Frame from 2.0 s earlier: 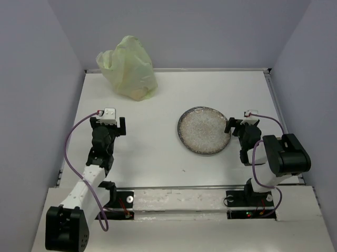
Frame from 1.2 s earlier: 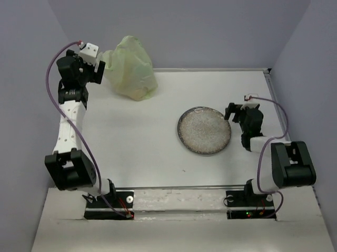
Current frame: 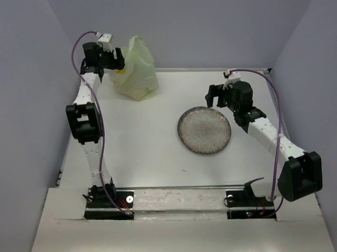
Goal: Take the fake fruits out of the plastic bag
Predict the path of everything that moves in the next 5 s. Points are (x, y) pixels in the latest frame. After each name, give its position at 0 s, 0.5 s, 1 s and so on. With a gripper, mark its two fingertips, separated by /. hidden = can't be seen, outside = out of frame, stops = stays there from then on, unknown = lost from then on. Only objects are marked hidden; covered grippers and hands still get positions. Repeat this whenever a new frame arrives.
pale green plastic bag: (135, 71) (134, 73) (136, 92) (139, 93) (139, 94) (139, 95) (139, 98) (138, 102) (140, 109) (143, 117) (146, 118)
yellow fake bananas: (122, 72) hidden (143, 96) (138, 96) (137, 97) (140, 97) (144, 99) (150, 104) (148, 115) (145, 125) hidden
oblong yellow fake mango: hidden hidden hidden hidden hidden hidden hidden (157, 104) (155, 115) (153, 124) hidden
red-orange fake lychee bunch with leaves: hidden hidden (138, 90) (137, 90) (136, 90) (137, 91) (138, 93) (141, 98) (143, 104) (144, 109) (146, 109)
robot's left gripper: (115, 59)/(127, 61) (123, 72)/(123, 72) (131, 100)/(131, 100) (126, 114)/(126, 114) (125, 114)/(125, 114) (125, 113)/(125, 113) (124, 112)/(124, 112) (106, 104)/(106, 104) (92, 115)/(107, 114) (94, 86)/(116, 100) (119, 111)/(132, 124)
robot's right gripper: (205, 96)/(222, 93) (204, 99)/(220, 95) (163, 97)/(178, 89) (139, 78)/(153, 67) (137, 80)/(151, 72) (140, 72)/(155, 62) (147, 76)/(149, 75) (168, 98)/(168, 98) (171, 133)/(176, 131) (164, 111)/(180, 101) (135, 124)/(137, 122)

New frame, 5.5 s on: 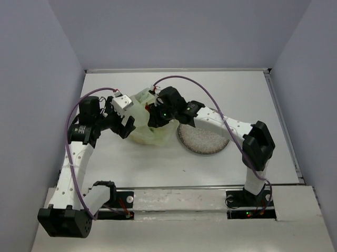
yellow fake bananas: hidden hidden hidden (143, 123) (144, 124) (145, 124) (142, 124) (140, 122) (138, 116) (145, 103) (193, 78)
oblong yellow fake mango: hidden hidden hidden (152, 126) hidden (153, 124) (151, 126) (148, 126) (144, 124) stops
robot's left gripper: (123, 114)/(136, 127) (138, 112)/(148, 128) (140, 119)/(145, 126) (122, 114)/(122, 114) (115, 126)/(115, 126) (118, 128)/(118, 128) (113, 126)/(113, 126) (112, 124)/(112, 124) (106, 117)/(106, 117) (105, 117)/(105, 117) (109, 116)/(109, 116)
robot's right gripper: (147, 126)/(150, 124) (148, 126)/(154, 123) (149, 125)/(155, 122) (150, 119)/(152, 118) (165, 124)/(168, 122) (144, 127)/(152, 113) (146, 128)/(152, 114) (151, 130)/(152, 127) (149, 119)/(151, 115) (162, 107)/(166, 104) (201, 84)/(207, 84)

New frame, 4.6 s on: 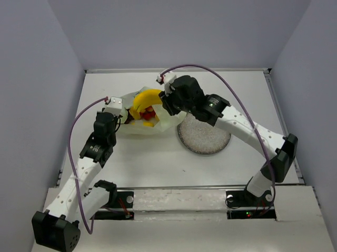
pale green plastic bag: (149, 113) (151, 113) (147, 117) (147, 117) (147, 117) (145, 119) (144, 124) stops
yellow fake bananas: (148, 100) (200, 75) (204, 116) (205, 123) stops
oblong yellow fake mango: (143, 124) (143, 126) (144, 127) (144, 127) (144, 127) (144, 128) (142, 131) (143, 133) (145, 132) (149, 124) (150, 100)
red-orange fake lychee bunch with leaves: (147, 112) (145, 112) (147, 115) (147, 115) (147, 115) (147, 115) hidden hidden hidden hidden (142, 118)
robot's left gripper: (104, 116)/(104, 116) (110, 116)/(110, 116) (117, 133)/(117, 133) (117, 132)/(117, 132) (116, 133)/(116, 133) (112, 133)/(112, 133) (111, 135)/(111, 135) (111, 135)/(111, 135) (110, 135)/(110, 135) (109, 134)/(109, 134) (108, 132)/(108, 132)
robot's right gripper: (163, 105)/(167, 101) (207, 87)/(213, 87) (212, 123)/(217, 124) (209, 126)/(227, 128) (160, 99)/(177, 91) (147, 131)/(150, 128) (157, 150)/(162, 143) (138, 135)/(145, 124) (136, 135)/(141, 127) (140, 131)/(145, 123) (145, 101)/(153, 95)

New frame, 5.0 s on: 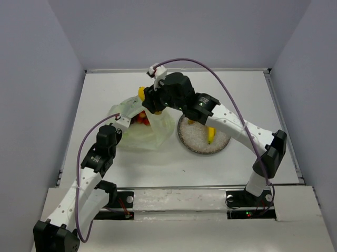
pale green plastic bag: (143, 124) (144, 121) (144, 121) (143, 121) (142, 122) (142, 117) (143, 118) (142, 116) (145, 120) (146, 117) (146, 117)
oblong yellow fake mango: (150, 100) (223, 122) (223, 127) (220, 127) (220, 127) (220, 127) (220, 127) (220, 128) (220, 128) (220, 128) hidden
red-orange fake lychee bunch with leaves: (142, 118) (142, 117) (142, 117) (142, 117) (143, 118) hidden hidden (134, 108) (150, 91) (201, 99) (201, 129)
robot's left gripper: (108, 132)/(108, 132) (108, 130)/(108, 130) (108, 130)/(108, 130) (108, 130)/(108, 130) (105, 129)/(105, 129) (108, 128)/(108, 128) (108, 128)/(108, 128) (104, 127)/(104, 127) stops
robot's right gripper: (145, 101)/(153, 95) (219, 119)/(228, 121) (211, 107)/(228, 108) (131, 116)/(138, 110) (136, 122)/(142, 119) (137, 117)/(151, 110) (141, 120)/(147, 117) (135, 113)/(139, 108) (162, 79)/(169, 76) (193, 112)/(201, 111) (195, 131)/(202, 131)

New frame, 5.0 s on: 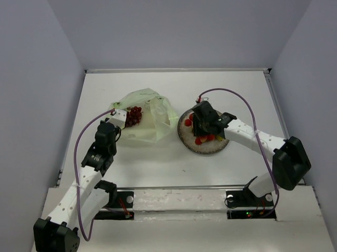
dark red fake grapes: (133, 116) (133, 116) (133, 116) (133, 116) (135, 117) (136, 119) (138, 122) (136, 119) (155, 89) (193, 110) (199, 116)
robot's right gripper: (195, 131)/(202, 131) (180, 118)/(198, 113) (128, 116)/(139, 108) (131, 128)/(142, 122) (130, 113)/(145, 110) (133, 113)/(139, 112) (138, 118)/(141, 117) (130, 111)/(133, 109) (144, 72)/(148, 70) (203, 93)/(207, 94) (200, 101)/(204, 101)

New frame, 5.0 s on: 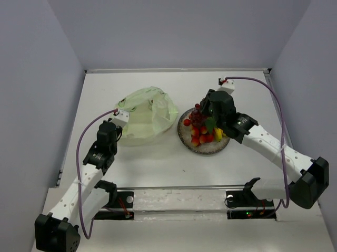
pale green plastic bag: (147, 115) (147, 115) (147, 115) (148, 114) (147, 114) (149, 114) (147, 114) (148, 115) (146, 114) (142, 109) (151, 121)
dark red fake grapes: (199, 115) (203, 121) (208, 128) (209, 129) stops
small orange fake fruit: (168, 128) (168, 128) (168, 128) (168, 128) hidden hidden hidden hidden (153, 114) (145, 104) (151, 106)
robot's right gripper: (201, 101)/(205, 102) (201, 111)/(214, 115) (199, 106)/(215, 108) (146, 94)/(159, 87) (142, 122)/(143, 121) (162, 120)/(171, 116) (161, 120)/(175, 114) (162, 124)/(173, 120) (150, 116)/(160, 110) (131, 108)/(139, 101) (137, 108)/(145, 102)

